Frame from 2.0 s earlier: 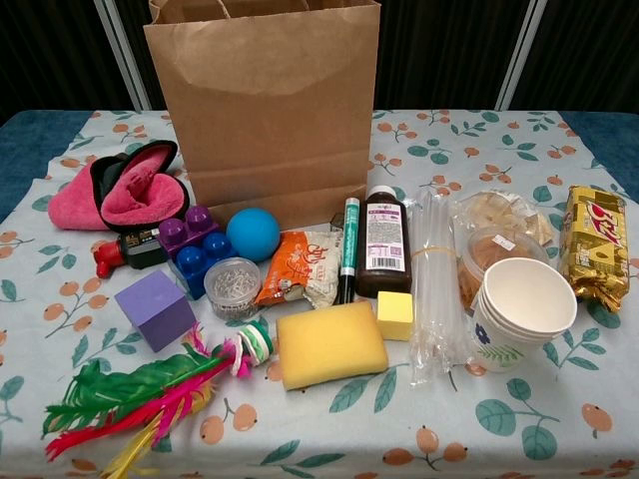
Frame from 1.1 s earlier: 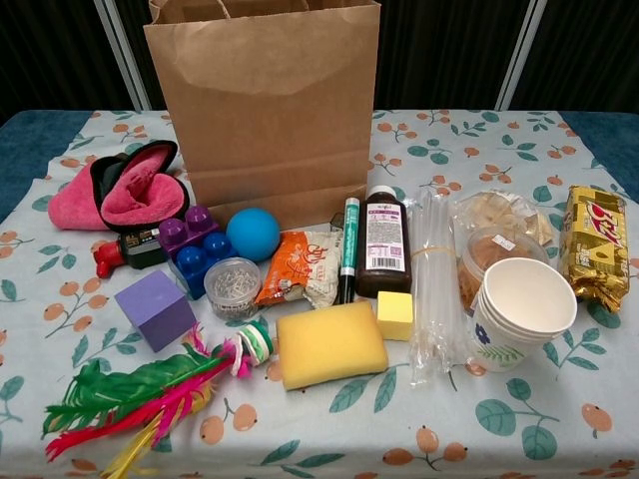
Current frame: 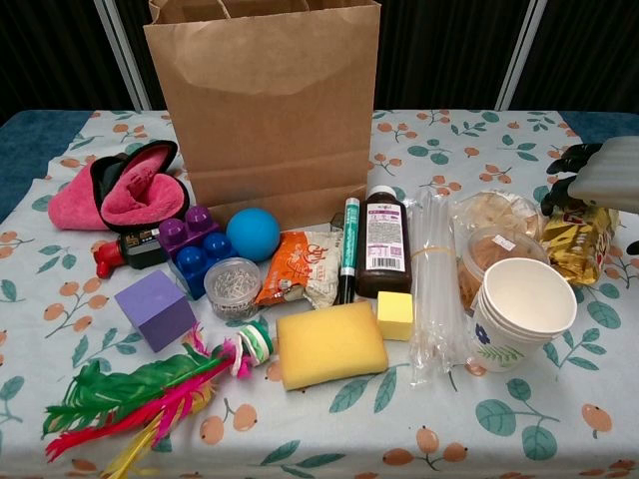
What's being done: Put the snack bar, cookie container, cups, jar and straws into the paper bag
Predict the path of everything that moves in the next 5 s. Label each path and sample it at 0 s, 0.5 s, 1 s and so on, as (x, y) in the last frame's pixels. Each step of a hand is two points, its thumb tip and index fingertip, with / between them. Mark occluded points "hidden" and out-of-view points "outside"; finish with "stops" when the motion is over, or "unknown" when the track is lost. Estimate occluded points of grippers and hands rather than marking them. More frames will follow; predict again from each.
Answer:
gold snack bar pack: (582, 233) (582, 236) (586, 231) (602, 139) (615, 25) hidden hidden (260, 4) (267, 10) hidden hidden
five-fingered robot hand: (627, 249)/(545, 214) (620, 246)/(540, 210) (613, 234)/(563, 208) (619, 210)/(581, 188) outside outside outside outside outside outside outside

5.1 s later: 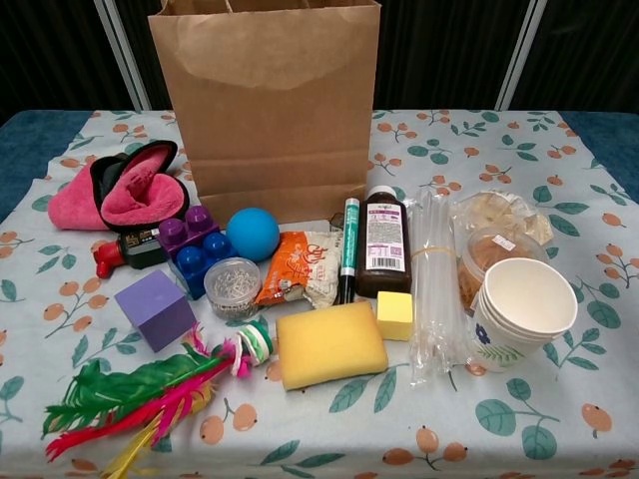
clear cookie packet: (501, 221) (501, 221) (501, 221) (499, 221) (502, 206) (519, 146) hidden hidden (252, 3) hidden hidden
five-fingered robot hand: outside (578, 225)/(524, 147) (547, 236)/(493, 162) (528, 236)/(473, 171) (526, 224)/(485, 178) (519, 163)/(499, 106) outside outside outside outside outside

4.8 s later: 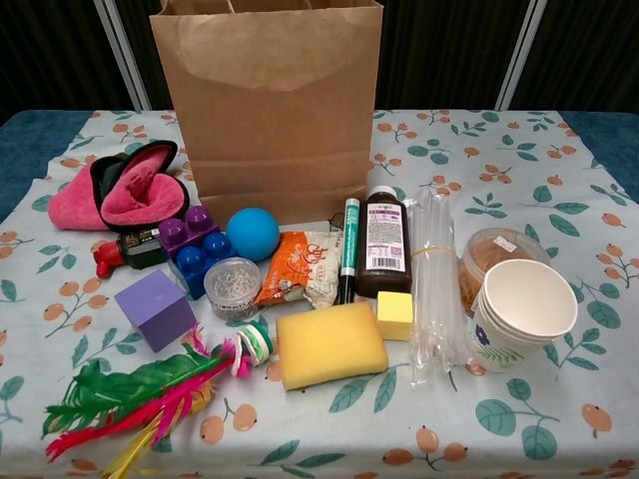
stack of white paper cups: (521, 313) (521, 313) (521, 313) (521, 313) (524, 314) (511, 278) (471, 46) hidden (300, 0) (311, 37) (312, 40)
small yellow cube: (394, 315) (394, 315) (394, 315) (394, 315) (394, 315) (383, 309) stops
five-fingered robot hand: outside (619, 256)/(504, 155) (599, 319)/(474, 211) (580, 368)/(448, 258) (561, 360)/(465, 283) (535, 317)/(466, 257) (488, 86)/(444, 10) outside outside outside (585, 275)/(530, 150)

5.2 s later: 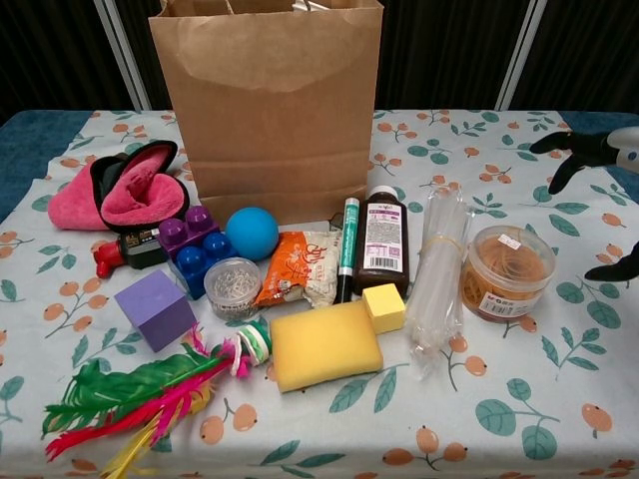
clear jar of rubber bands: (507, 273) (507, 273) (508, 275) (509, 276) (514, 267) hidden hidden hidden (215, 3) hidden hidden
five-fingered robot hand: (585, 275)/(530, 150) (554, 301)/(504, 182) (533, 305)/(486, 194) (522, 314)/(478, 221) (524, 304)/(488, 225) outside outside outside (215, 26)/(190, 0) outside outside

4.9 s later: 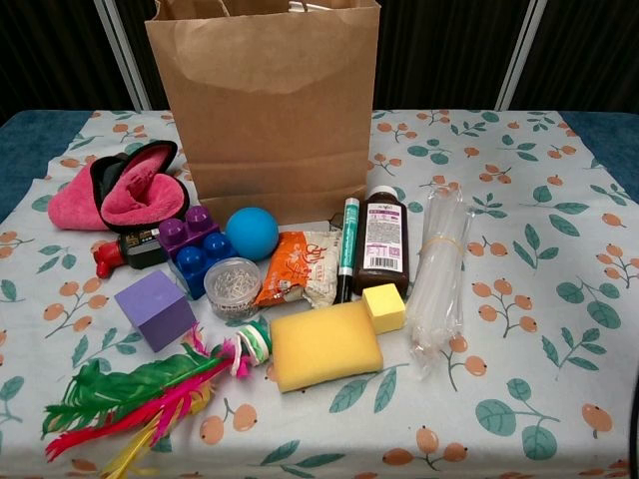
bundle of clear straws: (438, 276) (438, 276) (438, 276) (438, 277) (439, 279) (435, 267) (435, 127) hidden hidden (258, 0) (254, 17)
five-fingered robot hand: outside (533, 152)/(463, 54) (511, 242)/(432, 176) (470, 271)/(409, 210) (461, 276)/(423, 238) (455, 264)/(430, 237) (461, 142)/(444, 85) outside outside outside outside

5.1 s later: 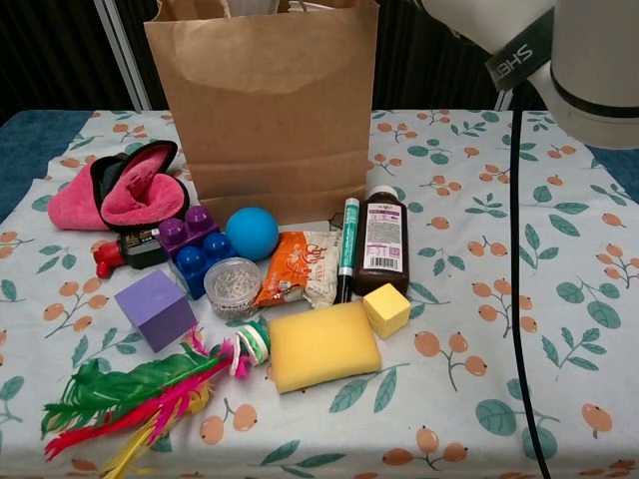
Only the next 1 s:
bundle of clear straws: (254, 20) (262, 45) (262, 45)

